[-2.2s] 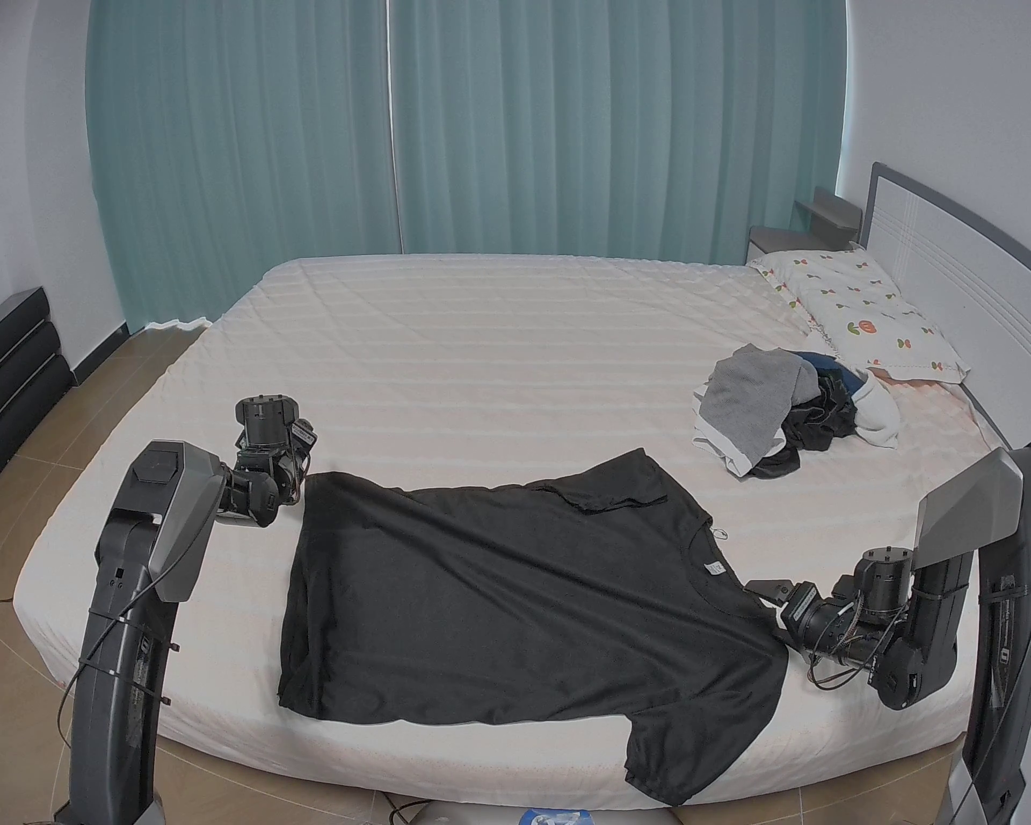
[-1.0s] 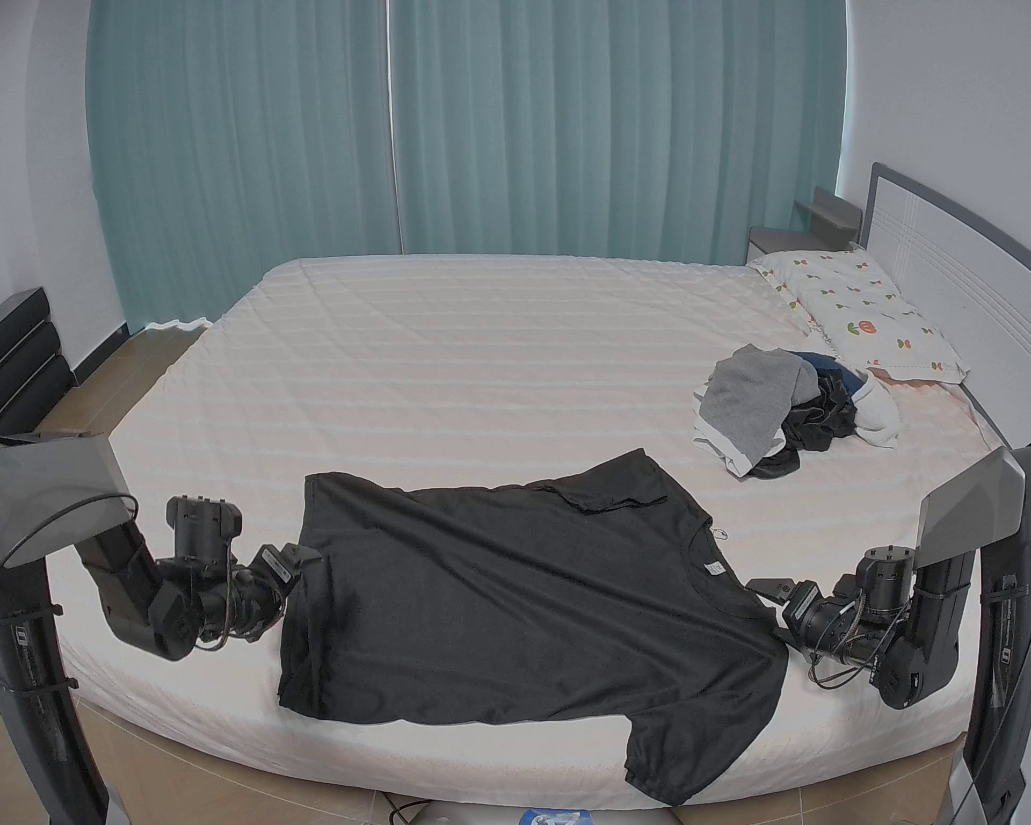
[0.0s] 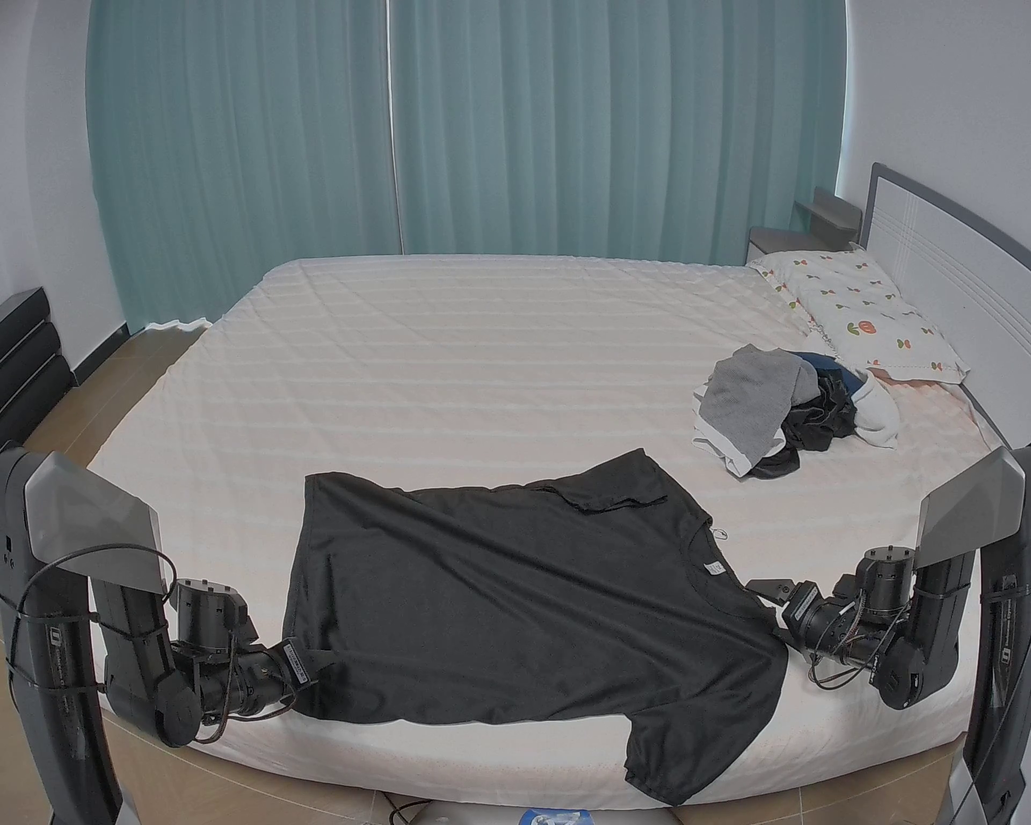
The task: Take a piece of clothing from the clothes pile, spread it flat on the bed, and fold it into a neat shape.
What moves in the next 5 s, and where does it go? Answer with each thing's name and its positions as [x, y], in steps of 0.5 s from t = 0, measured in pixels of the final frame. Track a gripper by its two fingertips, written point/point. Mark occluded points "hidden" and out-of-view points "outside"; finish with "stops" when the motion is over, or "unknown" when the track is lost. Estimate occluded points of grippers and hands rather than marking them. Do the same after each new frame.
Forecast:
black T-shirt: [538, 607] [538, 607] [538, 607] [538, 605] [538, 595] [538, 584] [538, 576] [536, 577] [534, 578] [528, 583] [520, 589]
robot's left gripper: [304, 671]/[334, 655] [298, 663]/[301, 662] [295, 660]/[299, 658] [270, 673]/[326, 647] [267, 672]/[321, 645] [276, 680]/[328, 654] [298, 664]/[306, 660] [279, 671]/[282, 670] [264, 671]/[267, 670] [260, 668]/[264, 667] [236, 656]/[240, 655]
robot's right gripper: [751, 581]/[777, 625] [751, 581]/[777, 625] [752, 582]/[779, 626] [756, 612]/[794, 641] [756, 624]/[795, 651] [750, 630]/[790, 656] [748, 633]/[788, 659] [747, 638]/[788, 662] [732, 645]/[775, 667] [739, 656]/[752, 662] [755, 689]/[757, 689]

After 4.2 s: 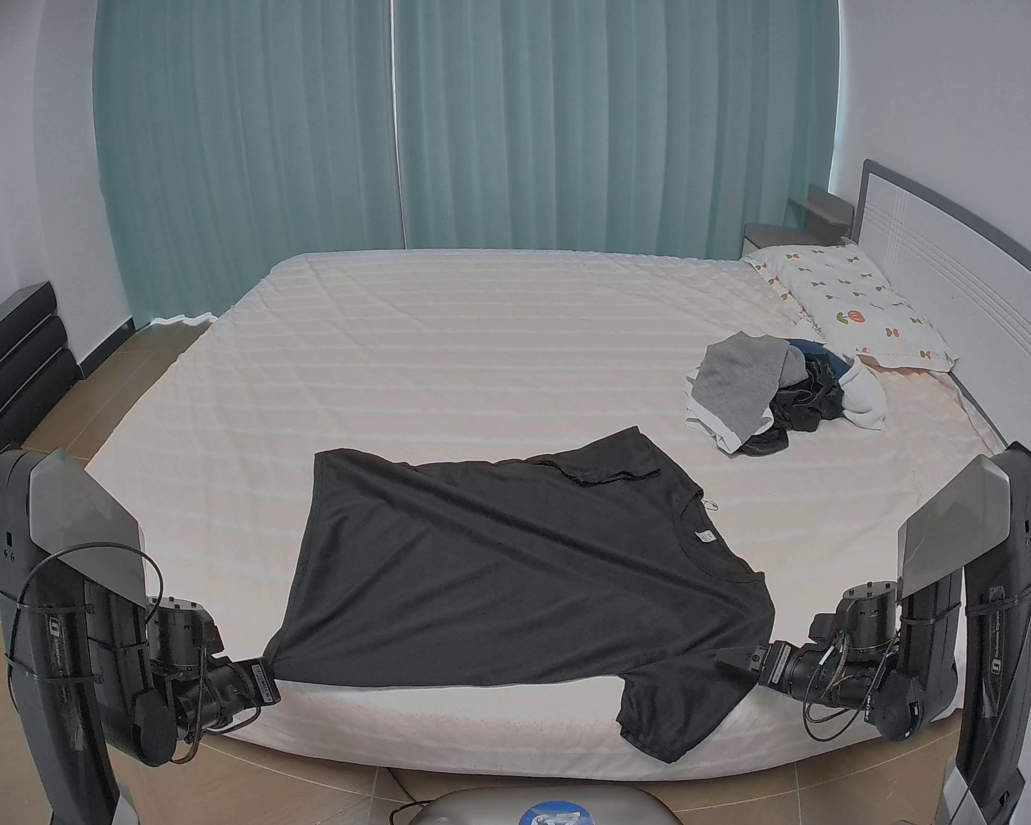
black T-shirt: [533, 578] [525, 585] [517, 592] [511, 598] [509, 601] [509, 601] [510, 601] [529, 600] [556, 608] [559, 630] [559, 630]
robot's left gripper: [263, 670]/[266, 670] [254, 666]/[257, 665] [224, 648]/[227, 647] [219, 680]/[222, 680] [225, 689]/[229, 689] [196, 663]/[261, 660] [195, 640]/[258, 630] [199, 627]/[260, 612] [219, 622]/[276, 597] [247, 635]/[302, 607] [287, 641]/[333, 601]
robot's right gripper: [722, 648]/[767, 669] [752, 668]/[754, 668] [745, 706]/[747, 706] [737, 717]/[740, 717] [737, 716]/[743, 716] [731, 677]/[780, 685] [736, 663]/[784, 672] [736, 656]/[784, 666] [736, 649]/[784, 661] [722, 605]/[766, 626] [689, 525]/[733, 558]

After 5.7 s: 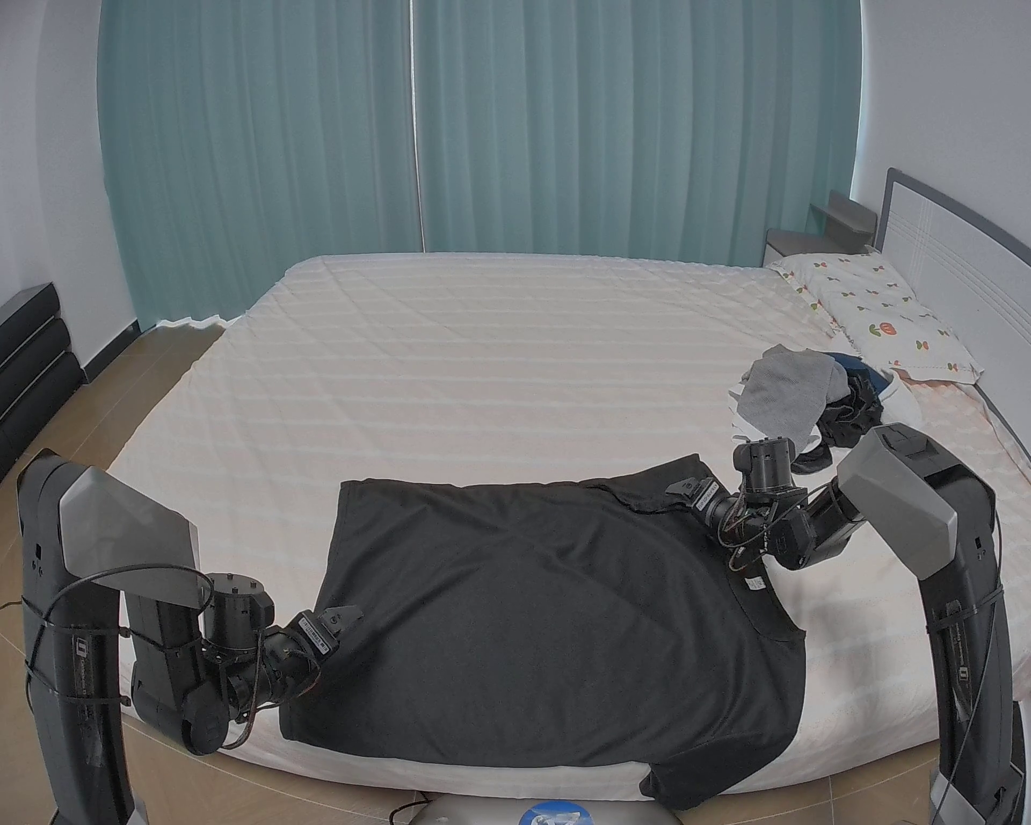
robot's left gripper: [313, 652]/[357, 611] [312, 653]/[358, 612] [312, 657]/[361, 619] [313, 661]/[363, 625] [313, 662]/[362, 626] [313, 664]/[363, 628] [313, 664]/[363, 628] [313, 664]/[363, 628] [311, 661]/[360, 624] [285, 616]/[328, 571] [265, 579]/[305, 531]
robot's right gripper: [673, 486]/[711, 528] [678, 472]/[714, 514] [666, 473]/[703, 514] [673, 477]/[694, 500] [690, 413]/[692, 415] [667, 408]/[697, 436] [695, 425]/[731, 461] [704, 456]/[741, 488] [717, 477]/[719, 479] [733, 480]/[735, 482] [738, 470]/[740, 472]

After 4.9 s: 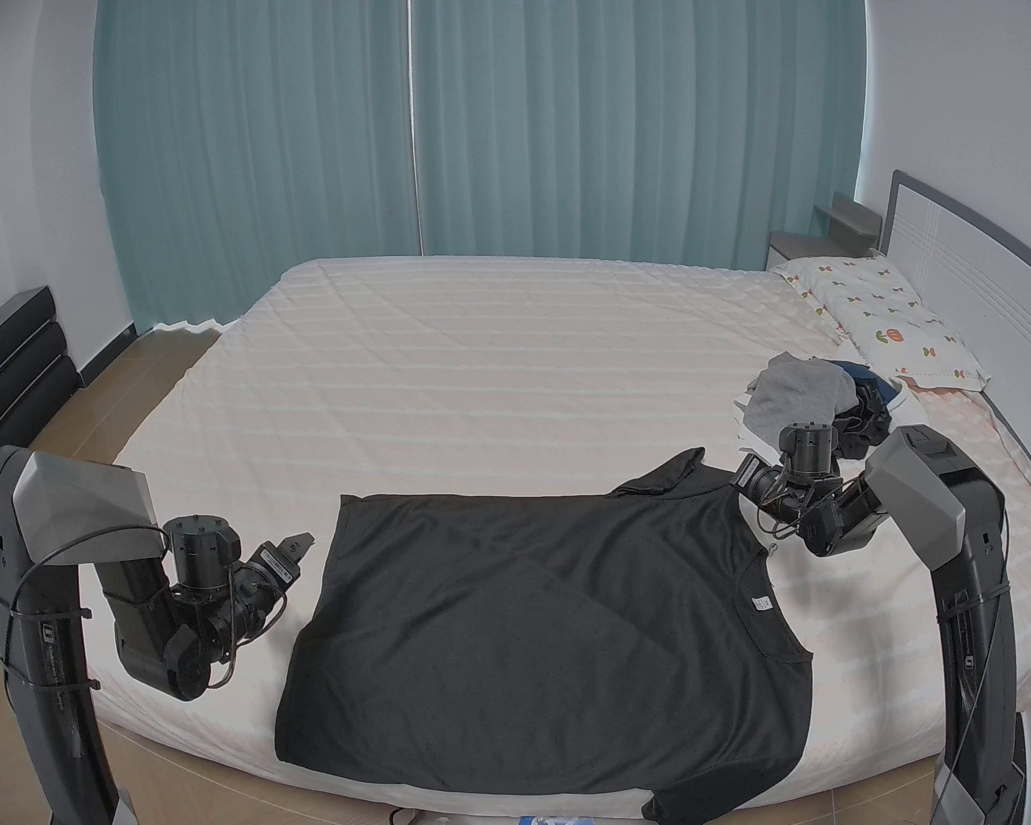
robot's left gripper: [268, 585]/[309, 538] [263, 548]/[302, 500] [262, 522]/[303, 474] [266, 509]/[306, 462] [267, 506]/[308, 459] [268, 503]/[308, 456] [272, 491]/[313, 444] [299, 494]/[341, 450] [328, 517]/[371, 476] [331, 519]/[373, 479] [344, 497]/[347, 494]
robot's right gripper: [740, 472]/[742, 473] [730, 469]/[732, 470] [726, 468]/[728, 470] [725, 467]/[728, 468] [725, 466]/[728, 468] [726, 468]/[728, 470] [726, 468]/[728, 469] [717, 471]/[720, 473] [711, 474]/[713, 476] [711, 473]/[714, 474] [715, 464]/[717, 466]

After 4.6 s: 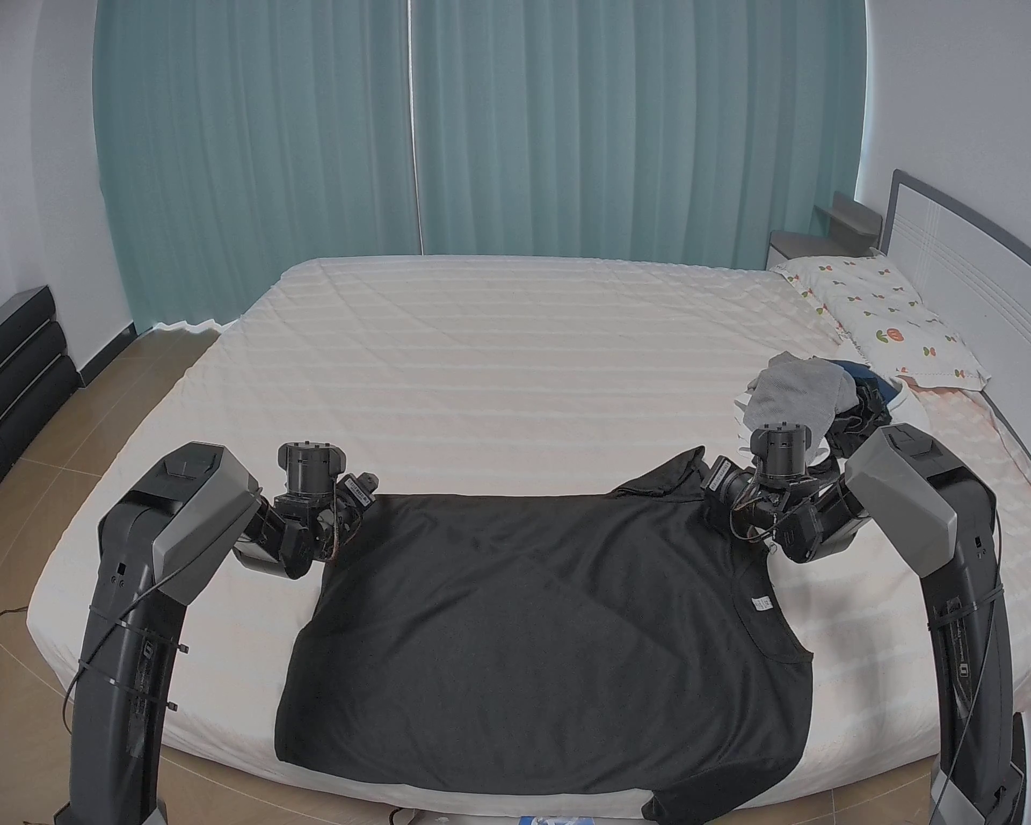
black T-shirt: [562, 643] [564, 641] [567, 639] [565, 640] [564, 641] [564, 641] [564, 638] [564, 619] [564, 607] stops
robot's left gripper: [332, 520]/[374, 480] [341, 491]/[343, 489] [312, 456]/[314, 453] [310, 453]/[313, 450] [315, 477]/[318, 474] [304, 519]/[307, 516] [294, 597]/[296, 594] [301, 636]/[304, 633] [299, 659]/[303, 658] [274, 688]/[328, 674] [285, 698]/[346, 695]
robot's right gripper: [711, 473]/[713, 475] [717, 458]/[719, 459] [742, 432]/[744, 433] [740, 446]/[742, 448] [725, 463]/[758, 487] [759, 462]/[800, 498] [780, 534]/[816, 580] [783, 571]/[812, 621] [780, 581]/[810, 629] [778, 591]/[810, 637] [777, 591]/[809, 638]

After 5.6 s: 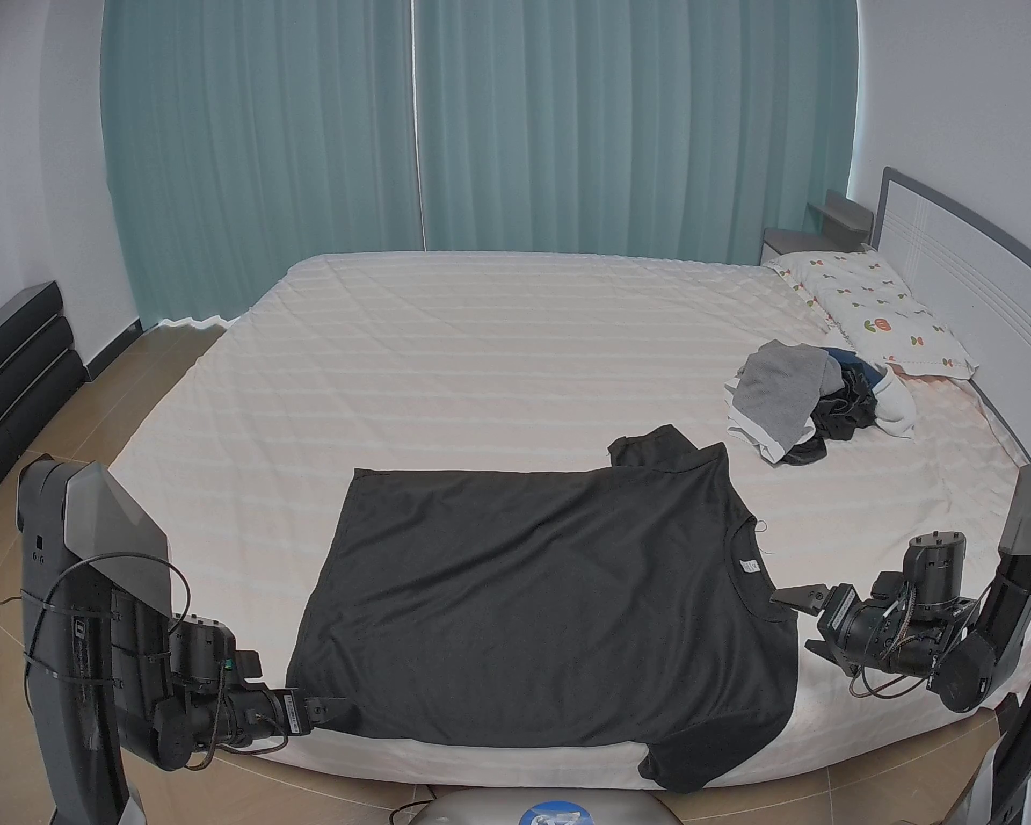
robot's left gripper: [287, 704]/[346, 702] [289, 697]/[346, 696] [292, 706]/[337, 703] [299, 704]/[302, 703] [286, 682]/[289, 681] [280, 658]/[282, 656] [279, 655]/[281, 653] [276, 655]/[279, 653] [276, 662]/[278, 661] [276, 664]/[278, 662] [268, 677]/[271, 677]
robot's right gripper: [777, 591]/[809, 638] [778, 590]/[810, 637] [778, 590]/[810, 636] [778, 590]/[810, 637] [772, 611]/[810, 649] [762, 623]/[802, 653] [773, 633]/[777, 635] [779, 565]/[781, 566] [767, 543]/[801, 575] [777, 607]/[814, 632] [770, 651]/[808, 674]

